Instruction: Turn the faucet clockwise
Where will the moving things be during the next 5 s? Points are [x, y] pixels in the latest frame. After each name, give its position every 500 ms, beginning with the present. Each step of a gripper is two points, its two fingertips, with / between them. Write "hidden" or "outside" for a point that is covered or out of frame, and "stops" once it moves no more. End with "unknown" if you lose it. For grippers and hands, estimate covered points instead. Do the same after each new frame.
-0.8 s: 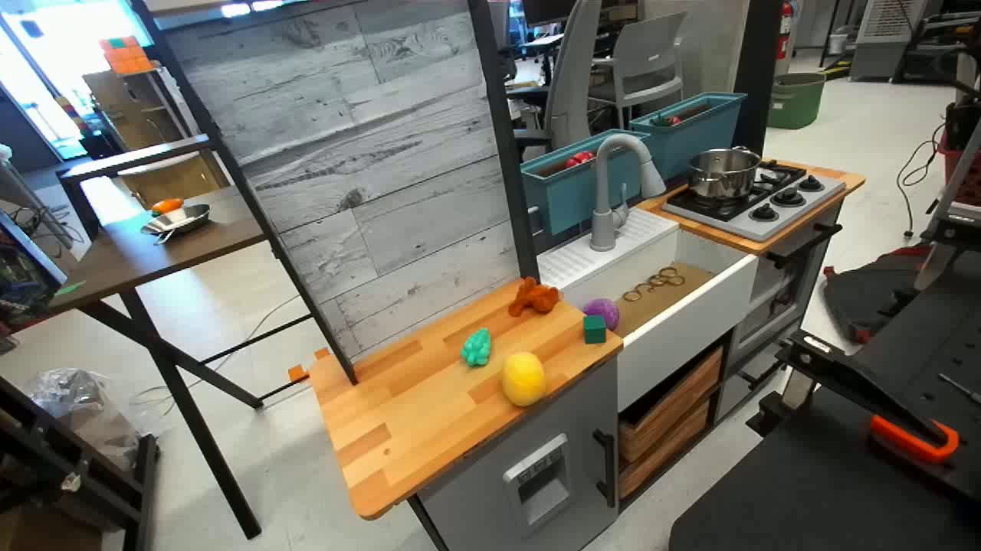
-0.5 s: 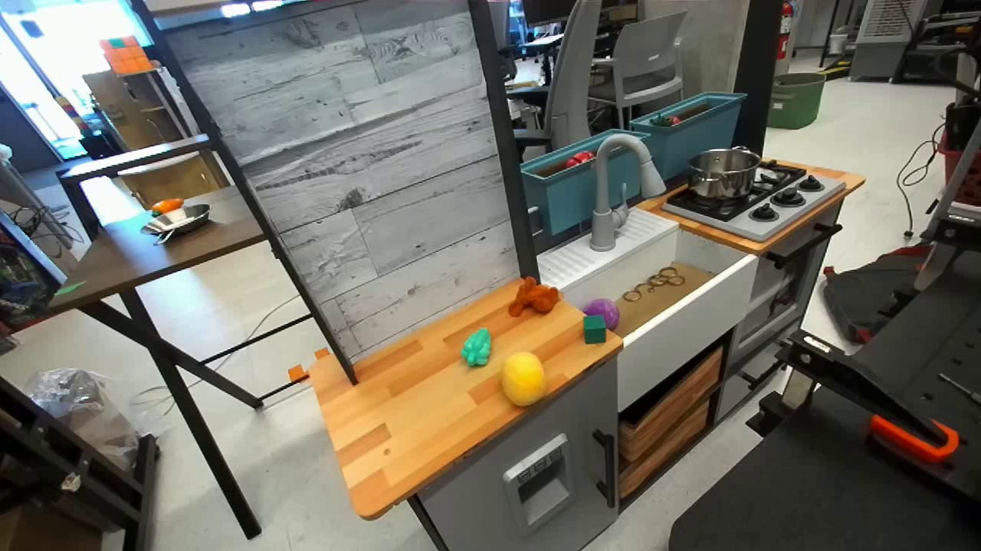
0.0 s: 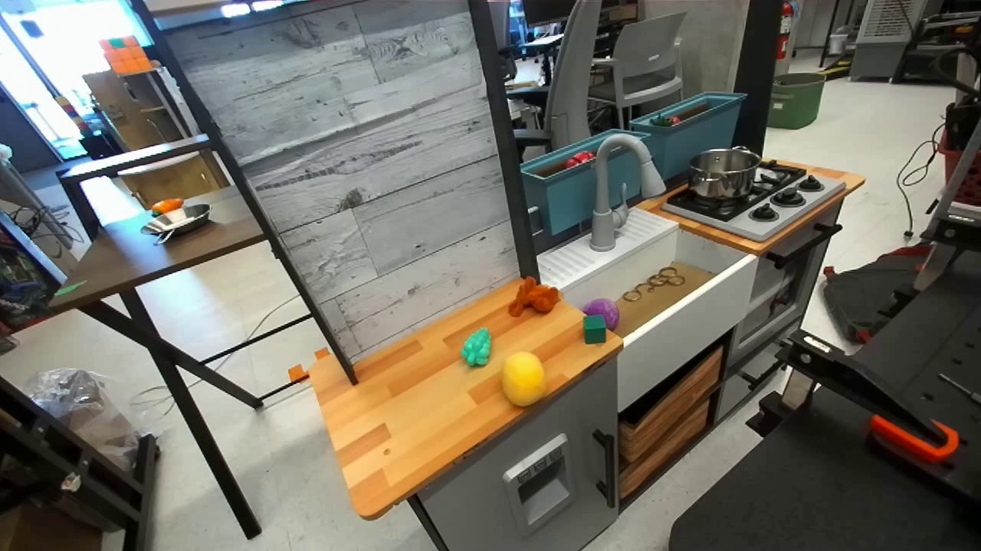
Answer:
gray toy faucet: [622, 187] [622, 187] [622, 187] [622, 187] [622, 187] [622, 188] [620, 190] [613, 194] [607, 197] stops
black robot gripper: outside outside [769, 70]/[845, 60] [674, 160]/[738, 157] [644, 178]/[704, 173] [628, 190]/[684, 182] [626, 192]/[674, 180] [609, 198]/[647, 182] [598, 202]/[630, 185] [592, 202]/[627, 187] [594, 212]/[637, 197]

